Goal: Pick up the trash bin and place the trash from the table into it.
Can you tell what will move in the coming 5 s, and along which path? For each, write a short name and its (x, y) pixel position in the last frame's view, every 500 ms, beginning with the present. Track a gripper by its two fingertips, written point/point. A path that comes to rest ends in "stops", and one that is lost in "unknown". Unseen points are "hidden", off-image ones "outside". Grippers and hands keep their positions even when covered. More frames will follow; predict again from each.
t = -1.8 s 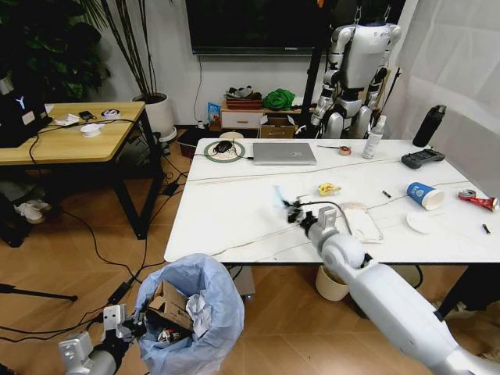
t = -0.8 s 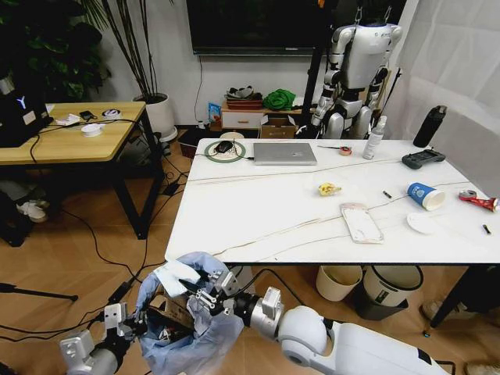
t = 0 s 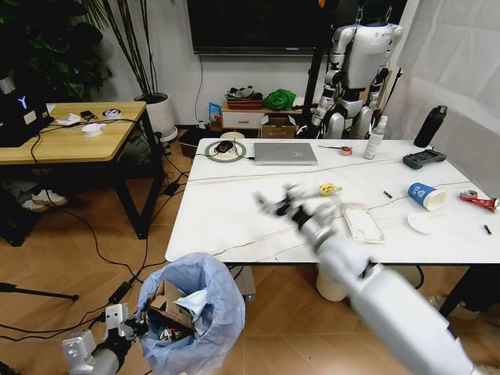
trash bin with blue liner: (191, 316) (192, 315) (192, 315) (191, 316) (191, 316) (190, 316) (190, 316) (192, 314) (195, 315) (203, 319) (212, 323)
light blue face mask: (192, 303) (194, 302) (193, 303) (192, 303) (192, 304) (191, 303) (190, 302) (192, 303) (197, 306) (205, 311) (213, 316)
crumpled yellow wrapper: (329, 189) (329, 189) (329, 189) (329, 188) (325, 185) (297, 177) (200, 214) (178, 263) (192, 285) (203, 292) (212, 298)
robot's left gripper: (150, 303)/(150, 303) (151, 302)/(151, 302) (150, 304)/(150, 304) (150, 304)/(151, 304) (150, 304)/(150, 304) (150, 303)/(150, 303) (148, 302)/(148, 302) (152, 301)/(152, 301) (154, 302)/(154, 302) (162, 304)/(162, 304) (172, 307)/(172, 307)
robot's right gripper: (281, 188)/(256, 196) (337, 179)/(314, 186) (328, 186)/(306, 194) (334, 187)/(318, 192) (329, 190)/(325, 191) (311, 178)/(311, 178) (220, 191)/(220, 192) (183, 277)/(182, 277) (209, 244)/(196, 256) (339, 223)/(313, 231) (375, 246)/(348, 249)

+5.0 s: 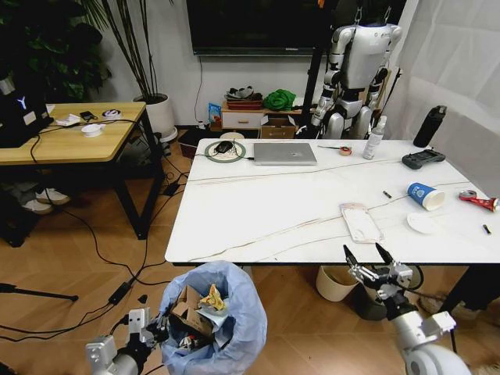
trash bin with blue liner: (212, 323) (214, 327) (212, 327) (215, 328) (215, 328) (212, 327) (204, 326) stops
light blue face mask: (213, 316) (214, 322) (212, 323) (215, 324) (215, 324) (212, 323) (205, 322) stops
crumpled yellow wrapper: (212, 298) (214, 305) (212, 306) (214, 306) (214, 306) (212, 305) (203, 304) (202, 304) stops
flat white plastic package: (362, 223) (362, 223) (348, 224) (327, 223) (305, 223) (297, 223) (297, 223) (297, 223) (298, 222) (298, 222) (286, 218)
white cup lid: (422, 223) (422, 223) (408, 224) (387, 223) (364, 223) (358, 223) stops
small black battery: (486, 229) (486, 229) (473, 230) (452, 230) (430, 230) (423, 230) stops
blue paper cup: (426, 196) (426, 196) (414, 198) (395, 198) (375, 197) (369, 197) stops
robot's left gripper: (172, 307)/(172, 307) (173, 313)/(173, 313) (172, 315)/(172, 315) (174, 315)/(174, 315) (173, 316)/(174, 316) (171, 315)/(171, 315) (161, 316)/(161, 316) stops
robot's right gripper: (375, 246)/(348, 249) (373, 257)/(347, 259) (370, 258)/(345, 261) (370, 257)/(345, 260) (369, 258)/(344, 262) (354, 243)/(331, 252) (321, 212)/(297, 223) (308, 217)/(286, 231) (311, 223)/(293, 236) (308, 228)/(301, 232) (306, 232)/(306, 232)

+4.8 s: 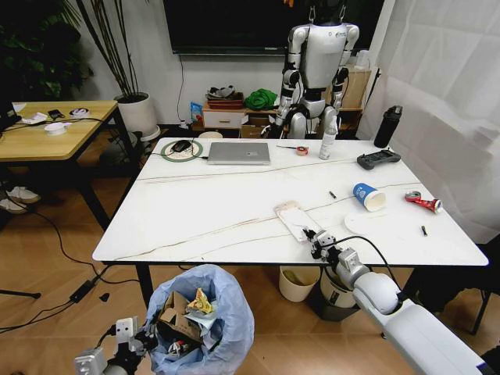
flat white plastic package: (298, 221) (268, 213) (232, 228) (186, 278) (182, 292) (187, 298) (192, 303) (193, 306) (193, 310) stops
robot's left gripper: (159, 314)/(159, 314) (161, 312)/(161, 312) (162, 309)/(162, 309) (159, 306)/(159, 306) stops
robot's right gripper: (306, 231)/(305, 232) (300, 224)/(300, 224) (229, 247)/(229, 247) (202, 290)/(202, 290) (208, 303)/(208, 304) (213, 306)/(213, 306) (217, 301)/(211, 308) (231, 275)/(214, 295) (322, 210)/(296, 218) (354, 216)/(330, 220) (361, 224)/(341, 226)

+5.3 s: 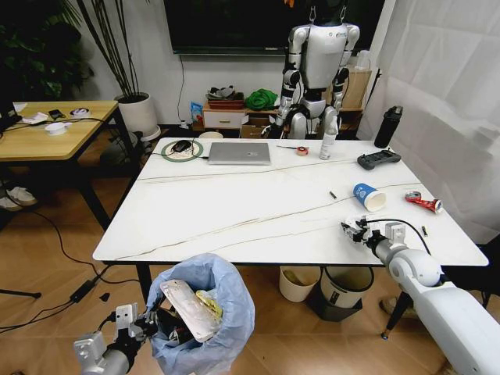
trash bin with blue liner: (201, 316) (201, 316) (201, 316) (201, 316) (203, 316) (203, 316) (204, 317) (205, 318) (206, 319) (210, 321) (212, 323)
crumpled yellow wrapper: (208, 303) (208, 303) (208, 303) (208, 303) (210, 304) (210, 304) (210, 305) (212, 306) (213, 308) (216, 311) (218, 314)
flat white plastic package: (190, 310) (190, 310) (190, 310) (191, 310) (192, 311) (193, 310) (194, 311) (194, 313) (195, 315) (198, 317) (200, 319)
white cup lid: (357, 223) (316, 221) (275, 218) (208, 259) (202, 280) (203, 286) (204, 289) (205, 290) (207, 292) (210, 294) (212, 296)
robot's left gripper: (159, 302)/(159, 302) (159, 302)/(159, 302) (159, 302)/(159, 302) (160, 302)/(160, 302) (162, 302)/(162, 302) (162, 301)/(163, 301) (162, 302)/(162, 302) (163, 307)/(163, 307) (164, 305)/(164, 305) (169, 307)/(169, 307) (170, 308)/(170, 308)
robot's right gripper: (356, 225)/(344, 226) (345, 226)/(344, 227) (311, 212)/(311, 212) (191, 267)/(191, 267) (195, 290)/(194, 291) (203, 287)/(191, 299) (227, 264)/(205, 283) (310, 228)/(289, 243) (352, 244)/(329, 249) (361, 252)/(338, 257) (362, 255)/(339, 260)

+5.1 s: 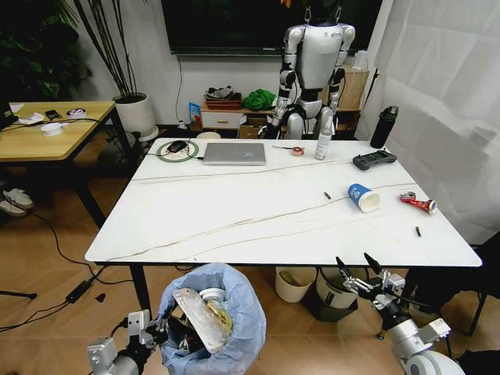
trash bin with blue liner: (212, 323) (212, 323) (212, 323) (212, 323) (211, 323) (209, 323) (208, 323) (206, 322) (204, 321) (203, 319) (204, 316)
crumpled yellow wrapper: (219, 314) (219, 314) (219, 314) (219, 313) (218, 313) (216, 314) (215, 313) (213, 312) (211, 310) (210, 308) (211, 304)
flat white plastic package: (201, 320) (201, 320) (201, 320) (201, 319) (200, 319) (198, 319) (196, 319) (195, 318) (193, 317) (193, 314) (194, 309)
white cup lid: (212, 297) (212, 297) (212, 297) (212, 296) (211, 296) (210, 296) (208, 297) (206, 296) (204, 295) (203, 292) (204, 288)
small black battery: (418, 231) (409, 231) (398, 231) (381, 231) (369, 230) (359, 230) (353, 230) (353, 230) (353, 230) (338, 227) (309, 220)
blue paper cup: (364, 198) (356, 197) (346, 198) (331, 198) (320, 197) (310, 197) (305, 197) stops
robot's left gripper: (170, 309)/(171, 309) (171, 310)/(171, 310) (171, 311)/(171, 311) (171, 309)/(171, 309) (171, 308)/(171, 308) (170, 309)/(170, 309) (165, 311)/(165, 311) (162, 309)/(162, 309) (162, 308)/(162, 308) (161, 308)/(161, 307) (163, 302)/(163, 302)
robot's right gripper: (363, 255)/(340, 260) (365, 256)/(341, 261) (364, 256)/(341, 261) (365, 254)/(343, 259) (363, 254)/(340, 259) (364, 246)/(340, 251) (377, 218)/(350, 217) (370, 227)/(346, 226) (361, 235)/(349, 234) (356, 237)/(356, 237) (316, 220)/(316, 220)

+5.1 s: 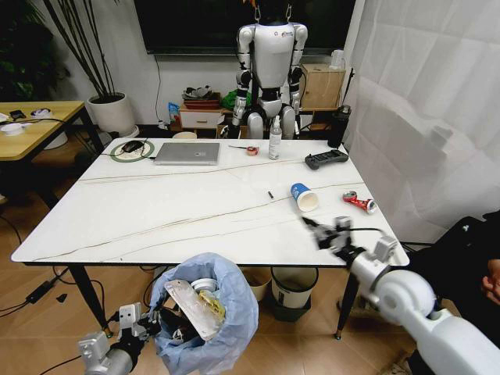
trash bin with blue liner: (204, 315) (213, 316) (216, 315) (216, 316) (216, 313) (214, 312) (214, 313) (214, 313) (214, 311) (213, 308) (210, 307)
crumpled yellow wrapper: (212, 303) (220, 305) (223, 304) (223, 308) (223, 304) (221, 303) (221, 304) (221, 303) (221, 301) (220, 299) (216, 297)
flat white plastic package: (194, 309) (203, 310) (205, 309) (205, 310) (206, 308) (204, 307) (204, 307) (205, 307) (205, 305) (204, 302) (202, 300)
white cup lid: (204, 288) (213, 288) (216, 287) (219, 291) (218, 288) (216, 287) (216, 287) (216, 287) (216, 285) (215, 283) (212, 282)
small black battery: (303, 219) (215, 263) (209, 282) hidden hidden hidden hidden hidden hidden hidden hidden
blue paper cup: (305, 197) (305, 197) (305, 197) (305, 197) (305, 197) (305, 197) (303, 196) (301, 195) (290, 195) (241, 224) (202, 267)
robot's left gripper: (163, 301)/(163, 301) (172, 302)/(172, 302) (174, 299)/(174, 299) (174, 299)/(174, 299) (173, 296)/(174, 296) (171, 296)/(171, 296) (171, 297)/(172, 297) (171, 297)/(171, 297) (172, 295)/(172, 295) (171, 292)/(171, 292) (170, 291)/(170, 291)
robot's right gripper: (292, 221)/(291, 221) (224, 271)/(224, 271) (221, 279)/(217, 284) (266, 198)/(249, 205) (311, 197)/(289, 194) (301, 202)/(280, 198) (295, 198)/(283, 196) (293, 197)/(292, 197) (298, 194)/(298, 194) (224, 247)/(224, 247) (203, 280)/(203, 281)

